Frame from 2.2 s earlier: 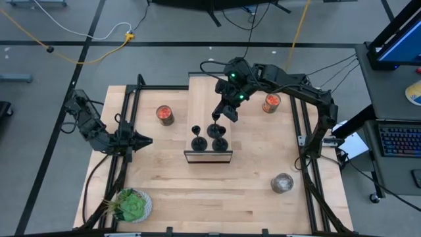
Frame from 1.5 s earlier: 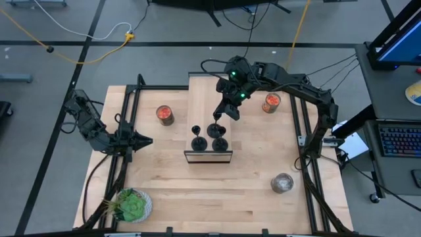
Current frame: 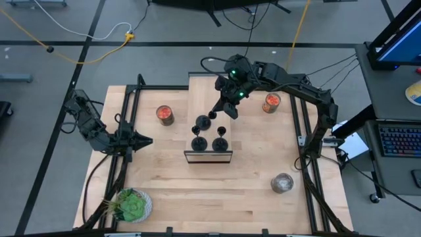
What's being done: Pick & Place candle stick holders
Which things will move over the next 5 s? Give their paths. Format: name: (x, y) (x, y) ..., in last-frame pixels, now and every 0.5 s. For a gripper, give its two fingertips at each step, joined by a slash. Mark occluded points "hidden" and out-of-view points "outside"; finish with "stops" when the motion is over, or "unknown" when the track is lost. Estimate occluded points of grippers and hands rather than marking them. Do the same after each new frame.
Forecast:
robot's left gripper: (153, 140)/(153, 142) (153, 140)/(153, 142) (152, 131)/(152, 133) (155, 120)/(155, 123) (167, 113)/(169, 117) (186, 107)/(189, 116) (199, 111)/(200, 118) (203, 113)/(204, 120) (205, 114)/(205, 116) (206, 118)/(206, 119) (210, 120)/(209, 121)
robot's right gripper: (213, 111)/(213, 111) (211, 109)/(211, 109) (208, 102)/(208, 102) (220, 96)/(220, 96) (239, 86)/(239, 86) (250, 95)/(250, 95) stops

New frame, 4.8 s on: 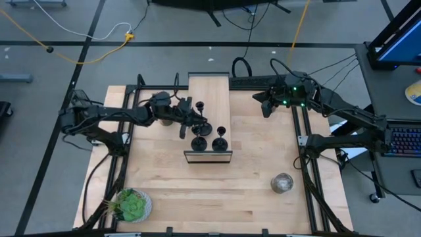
robot's left gripper: (207, 120)/(207, 121) (210, 123)/(210, 124) (211, 124)/(210, 125) (211, 122)/(211, 122) (211, 121)/(211, 121) (211, 121)/(211, 121) (211, 118)/(211, 122) (211, 116)/(210, 123) (211, 115)/(209, 124) (205, 114)/(203, 124) (194, 115)/(196, 125)

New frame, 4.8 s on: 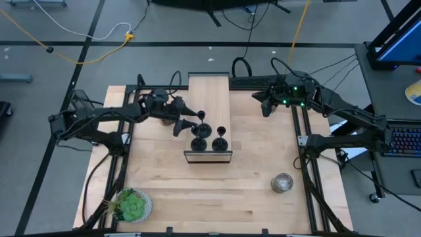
robot's left gripper: (197, 115)/(197, 125) (194, 118)/(195, 127) (195, 122)/(195, 126) (195, 124)/(196, 127) (197, 127)/(197, 129) (199, 127)/(199, 129) (194, 115)/(194, 117) (169, 107)/(171, 109) (154, 105)/(163, 108) (155, 110)/(165, 112) (158, 112)/(163, 113)

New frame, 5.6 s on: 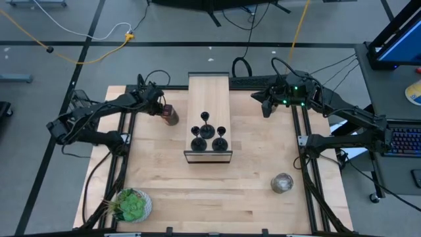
can with red lid: (169, 115) (171, 110) (179, 99) (189, 85) (196, 74) (198, 74) (197, 79) (198, 83) (201, 86) stops
robot's left gripper: (162, 111)/(162, 111) (163, 108)/(163, 108) (155, 88)/(155, 88) (170, 69)/(170, 69) (187, 66)/(187, 66) (190, 66)/(190, 66) (191, 71)/(191, 71) (191, 76)/(191, 76) (194, 78)/(194, 78) (193, 77)/(194, 77) (193, 73)/(196, 75)

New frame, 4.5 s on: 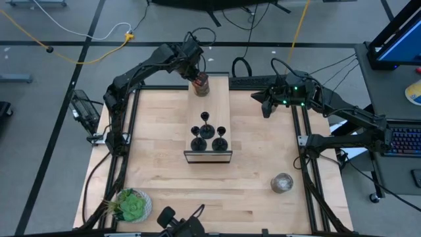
robot's left gripper: (193, 77)/(194, 77) (193, 73)/(196, 75) (174, 66)/(178, 70) (168, 86)/(172, 89) (167, 105)/(170, 108) (167, 119)/(168, 123) (165, 122)/(167, 126) stops
robot's right gripper: (251, 95)/(251, 95) (251, 95)/(251, 95) (251, 95)/(251, 95) (252, 96)/(252, 96) (253, 94)/(253, 94) (262, 88)/(264, 87) (272, 89)/(278, 88) (275, 90)/(283, 90) (276, 94)/(284, 94) (272, 100)/(279, 100) (275, 98)/(279, 98)

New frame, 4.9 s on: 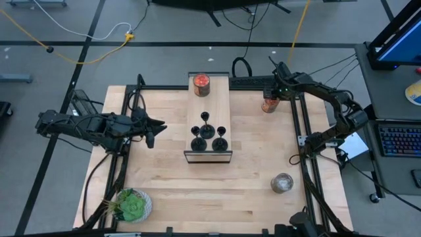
can with red lid: (270, 103) (270, 103) (270, 103) (271, 94) (258, 83) (239, 80) (228, 82) (224, 85) stops
robot's right gripper: (274, 98)/(278, 98) (278, 98)/(278, 98) (278, 97)/(278, 97) (280, 91)/(280, 91) (267, 76)/(267, 76) (247, 74)/(247, 74) (236, 75)/(236, 75) (230, 78)/(230, 78) (230, 78)/(230, 78) stops

